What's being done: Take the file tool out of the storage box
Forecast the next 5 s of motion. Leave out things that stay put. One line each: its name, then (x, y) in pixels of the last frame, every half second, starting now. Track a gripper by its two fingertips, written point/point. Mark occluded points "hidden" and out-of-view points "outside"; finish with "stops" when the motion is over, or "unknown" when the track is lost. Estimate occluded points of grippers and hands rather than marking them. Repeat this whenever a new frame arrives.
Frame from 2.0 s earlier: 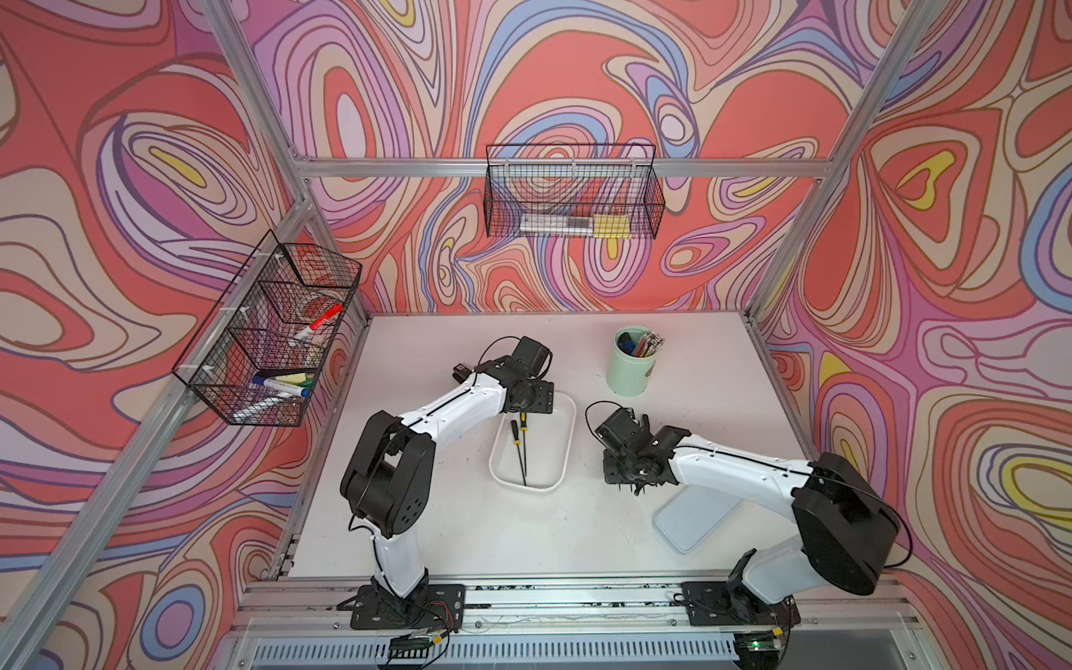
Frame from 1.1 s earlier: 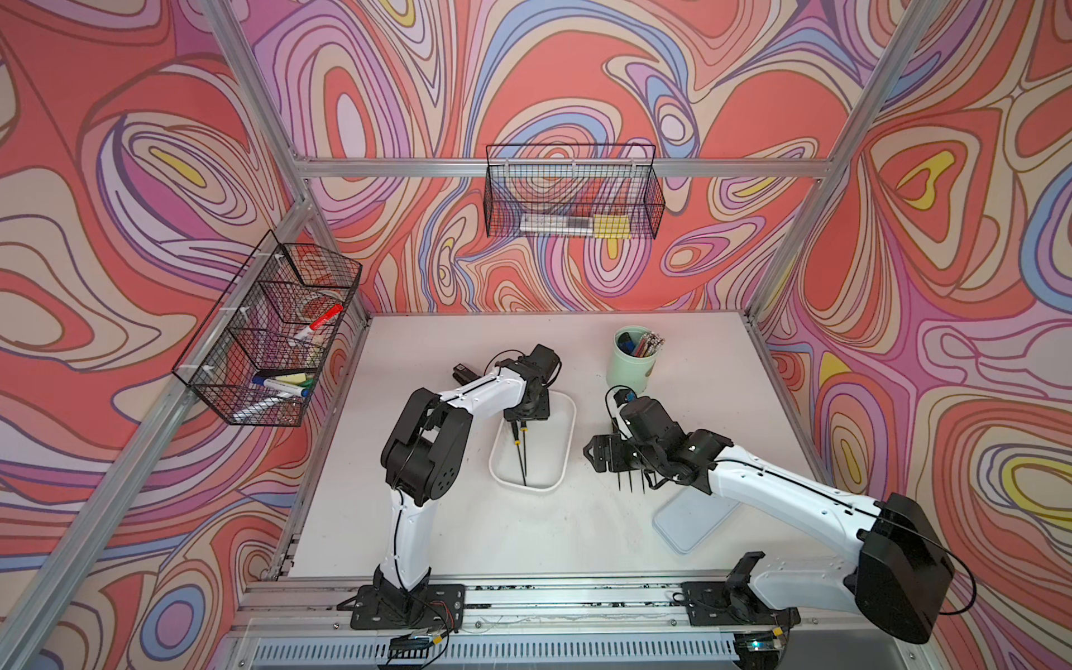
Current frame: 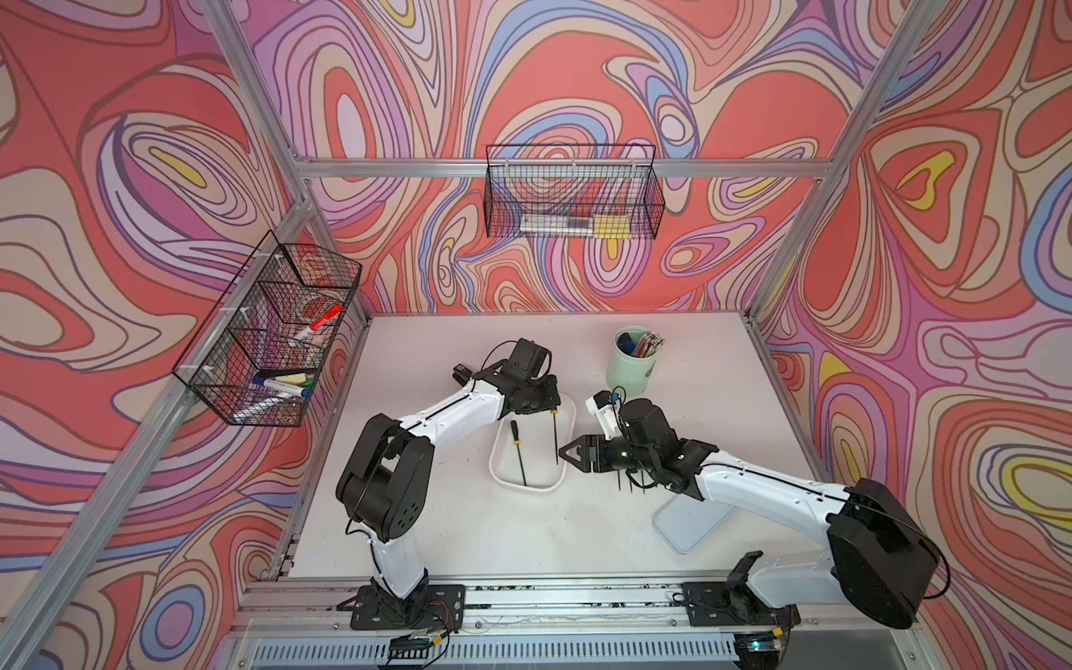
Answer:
black and yellow file tool: (554, 427) (561, 430) (564, 430) (569, 423) (581, 421) (596, 445) (603, 454) stops
robot's left gripper: (552, 399)/(558, 398) (559, 405)/(564, 403) (562, 404)/(567, 401) (558, 402)/(574, 396) (511, 395)/(548, 389) (502, 399)/(539, 393) (501, 400)/(535, 395) (504, 402)/(534, 398) (507, 411)/(535, 409) (509, 416)/(532, 415) (509, 426)/(527, 425)
robot's right gripper: (561, 452)/(578, 451) (560, 453)/(571, 452) (563, 453)/(564, 453) (566, 449)/(568, 449) (586, 439)/(588, 439) (601, 465)/(603, 465) (602, 471)/(604, 471) (604, 474)/(606, 474) (599, 471)/(611, 471) (587, 443)/(602, 442) (577, 441)/(589, 441)

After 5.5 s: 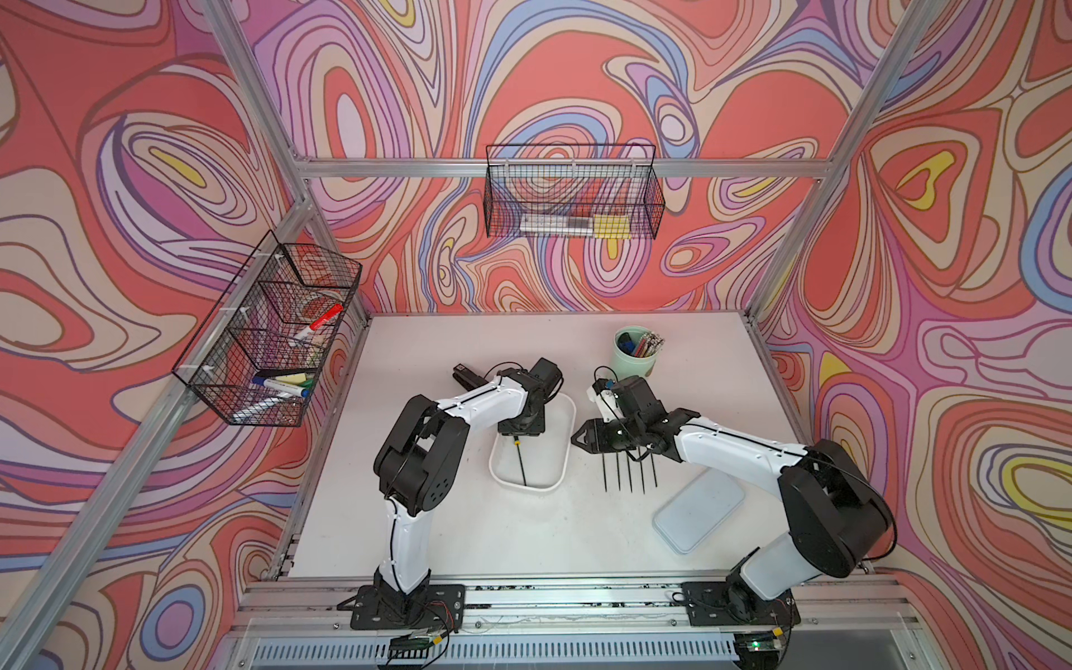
black and yellow file tool: (519, 452) (518, 451) (536, 437) (558, 419) (563, 417) (565, 417) (565, 417) (579, 411) hidden (590, 444) (588, 447)
robot's left gripper: (511, 430)/(527, 430) (513, 430)/(524, 430) (530, 421)/(537, 421) (557, 387)/(563, 386) (560, 386)/(566, 385) (561, 387)/(566, 385) (560, 386)/(565, 383) (540, 387)/(574, 379) (507, 383)/(548, 382) stops
robot's right gripper: (573, 440)/(585, 440) (573, 439)/(585, 439) (571, 441)/(582, 441) (561, 438)/(569, 439) (563, 437)/(567, 437) (563, 437)/(567, 437) (565, 436)/(567, 436) (579, 434)/(581, 434) (595, 450)/(596, 450) (593, 461)/(595, 461) (591, 468)/(593, 468)

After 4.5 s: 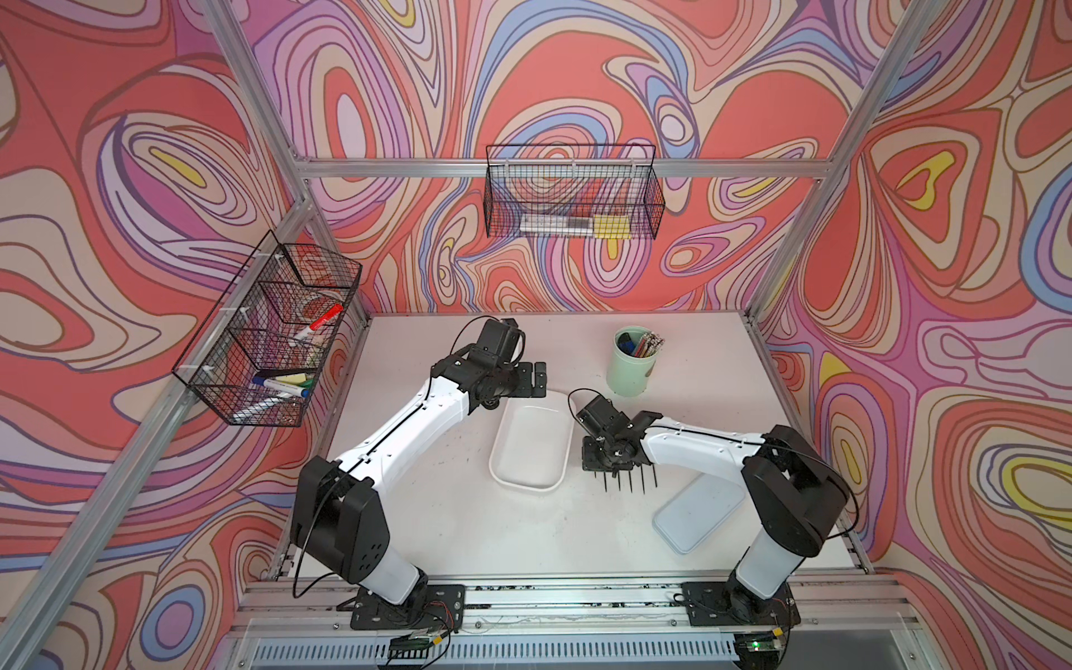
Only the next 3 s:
robot's left gripper: (504, 380)/(545, 380) (504, 382)/(545, 382) (501, 381)/(541, 381) (476, 380)/(517, 378) (425, 403)/(466, 394) (402, 405)/(444, 398) (411, 417)/(451, 415)
robot's right gripper: (593, 461)/(595, 461) (591, 468)/(593, 468) (583, 465)/(601, 466) (600, 413)/(641, 416) (676, 402)/(718, 411) (677, 397)/(718, 400) (672, 391)/(711, 393)

